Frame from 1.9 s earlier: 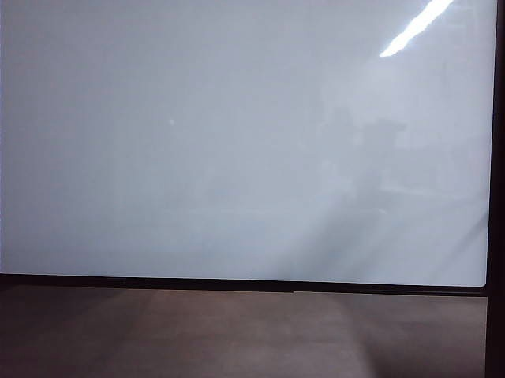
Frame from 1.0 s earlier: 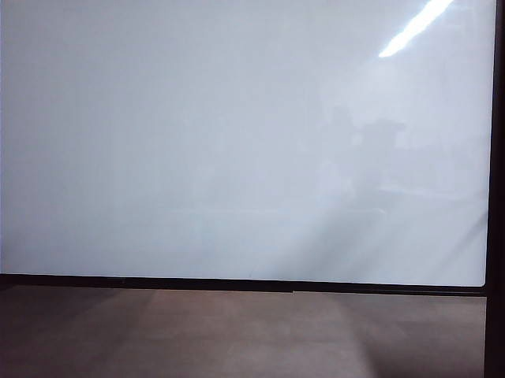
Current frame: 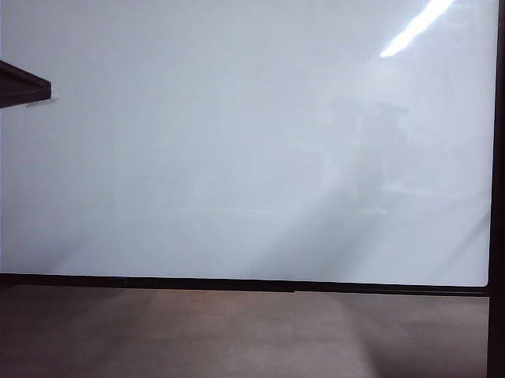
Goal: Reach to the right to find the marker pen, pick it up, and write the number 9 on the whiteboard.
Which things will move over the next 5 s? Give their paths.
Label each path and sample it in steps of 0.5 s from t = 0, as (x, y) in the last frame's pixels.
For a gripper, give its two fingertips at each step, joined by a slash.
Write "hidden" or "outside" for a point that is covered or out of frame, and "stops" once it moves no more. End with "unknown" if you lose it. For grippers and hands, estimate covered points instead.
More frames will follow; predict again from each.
left gripper: (50, 84)/(50, 96) (49, 114)/(49, 125) (50, 115)/(49, 127) (48, 122)/(47, 134) (40, 126)/(40, 137) (39, 126)/(39, 138) (39, 126)/(39, 138) (39, 127)/(39, 138) (39, 130)/(38, 141) outside outside

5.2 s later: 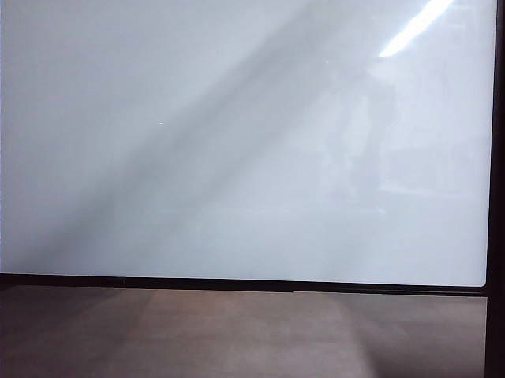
marker pen: hidden hidden hidden hidden hidden hidden hidden hidden (311, 0) (313, 0) (333, 1)

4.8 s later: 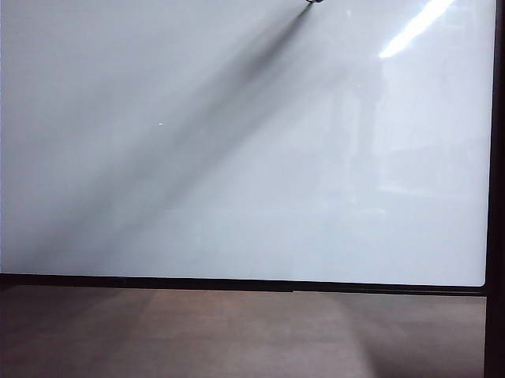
marker pen: (318, 1) (353, 2) hidden hidden hidden hidden hidden hidden hidden hidden (359, 1)

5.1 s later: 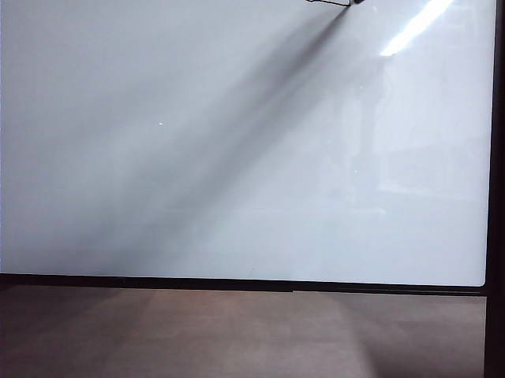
marker pen: (359, 1) (374, 19) (371, 17) (362, 19) (334, 19) (332, 16) (325, 7) (324, 11) (328, 16) (336, 17) (352, 14)
right gripper: outside (388, 20)/(376, 13) (384, 18)/(372, 11) (375, 20)/(364, 13) (347, 22)/(336, 13) (346, 19)/(335, 11) (340, 10)/(329, 3) (340, 14)/(329, 6) (342, 18)/(331, 10) (350, 19)/(339, 11) (367, 15)/(356, 7)

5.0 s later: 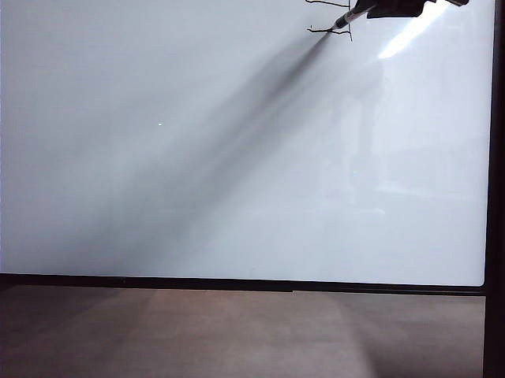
right gripper: (368, 15)/(357, 7) (376, 8)/(365, 1) outside outside outside outside outside outside outside outside outside

